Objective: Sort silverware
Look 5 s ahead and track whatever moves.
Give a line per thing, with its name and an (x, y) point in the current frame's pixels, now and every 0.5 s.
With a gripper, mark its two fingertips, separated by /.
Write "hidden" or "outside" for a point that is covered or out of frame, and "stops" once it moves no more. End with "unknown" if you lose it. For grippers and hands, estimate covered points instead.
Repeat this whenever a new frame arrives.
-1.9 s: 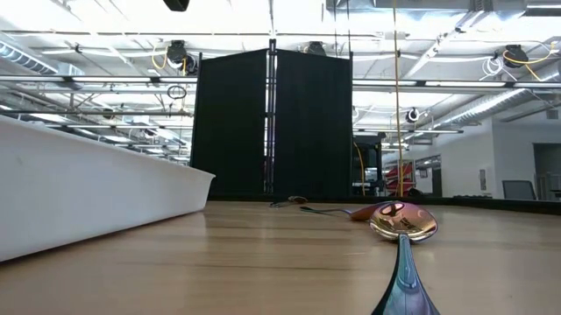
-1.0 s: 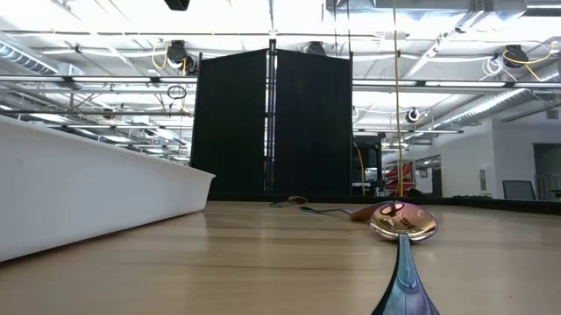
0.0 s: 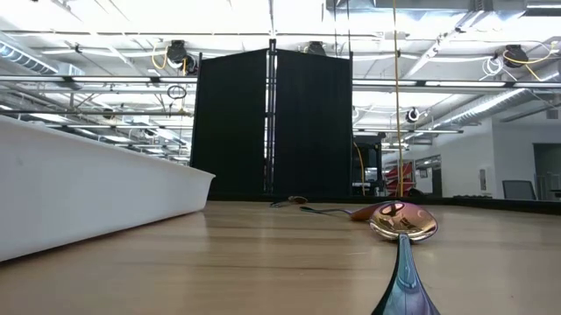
iridescent spoon: hidden hidden hidden hidden hidden hidden hidden hidden (123, 35) (74, 64) (57, 106)
robot's left gripper: outside outside outside outside outside outside outside outside (145, 30)/(145, 30) (21, 66)/(21, 66) outside

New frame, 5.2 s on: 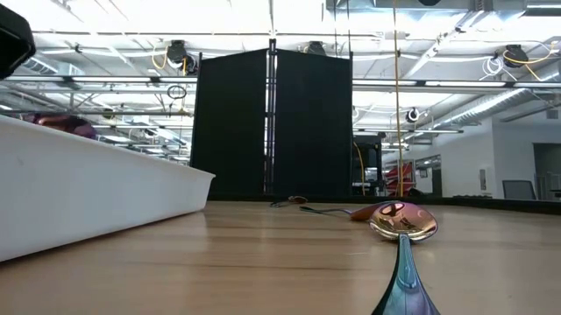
robot's left gripper: outside outside outside outside (78, 62)/(92, 39) (215, 36)/(221, 21) (229, 42)/(235, 34) (238, 43)/(243, 37) (243, 39)/(248, 34) stops
robot's right gripper: outside outside outside outside outside outside/(322, 19) (293, 101)/(308, 114) (284, 135)/(298, 144) (272, 178)/(287, 183) (280, 190)/(295, 192) (280, 203)/(295, 205)

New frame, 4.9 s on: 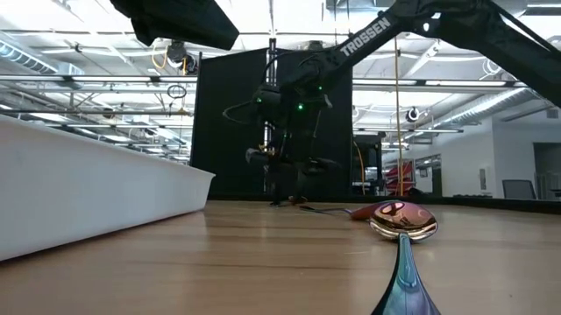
iridescent spoon: (290, 201) (289, 188) (288, 178) hidden hidden hidden hidden hidden hidden hidden hidden
robot's left gripper: (243, 40)/(247, 33) (244, 39)/(248, 31) (241, 38)/(244, 30) outside outside outside outside outside outside outside outside
robot's right gripper: (279, 198)/(294, 200) (288, 204)/(292, 205) (291, 163)/(291, 163) (319, 54)/(319, 55) (396, 0)/(396, 0) outside outside outside outside outside outside

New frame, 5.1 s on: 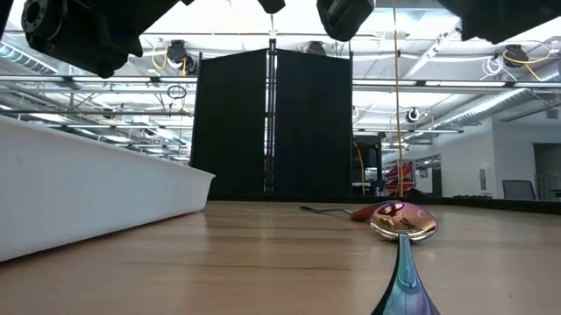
iridescent spoon: hidden hidden hidden hidden hidden (42, 104) (47, 124) hidden hidden hidden hidden
robot's right gripper: outside outside outside outside/(351, 16) outside/(348, 21) outside/(351, 21) outside/(353, 20) outside/(354, 20) outside/(353, 20) outside/(348, 9) outside/(348, 2)

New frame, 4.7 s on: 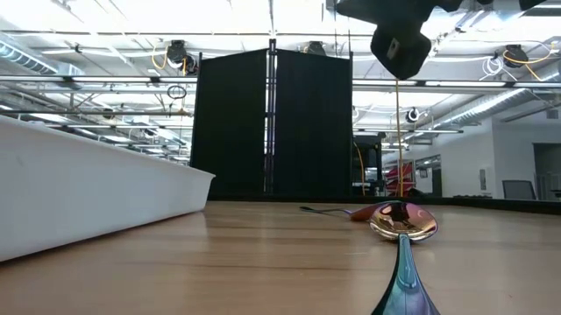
iridescent spoon: (404, 254) (404, 254) (404, 254) (406, 254) (420, 240) (458, 157) (495, 74) (502, 24) (465, 24) (429, 23) (420, 16)
robot's right gripper: outside/(341, 7) outside (402, 11)/(350, 46) (418, 202)/(364, 196) (430, 251)/(408, 246) (459, 234)/(459, 234) (472, 69)/(472, 69) (447, 15)/(447, 15) outside (372, 5)/(372, 5) (371, 4)/(370, 4)

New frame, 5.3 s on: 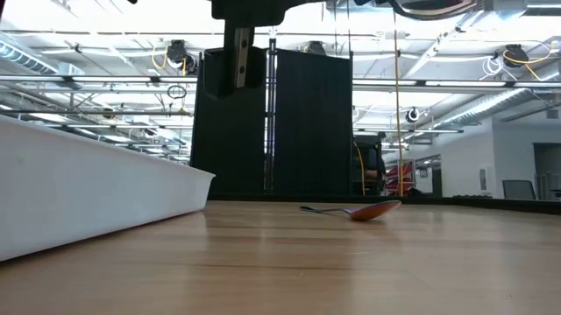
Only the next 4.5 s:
iridescent spoon: (428, 7) (307, 47) (196, 16) (128, 44) (94, 78) (83, 115) (77, 132) (77, 135) (79, 136) hidden
robot's left gripper: outside (324, 41)/(325, 40) (186, 6)/(187, 6) (95, 1)/(95, 0) (42, 55)/(43, 55) outside outside outside outside outside
robot's right gripper: (375, 4)/(363, 5) outside outside outside outside outside outside outside outside outside

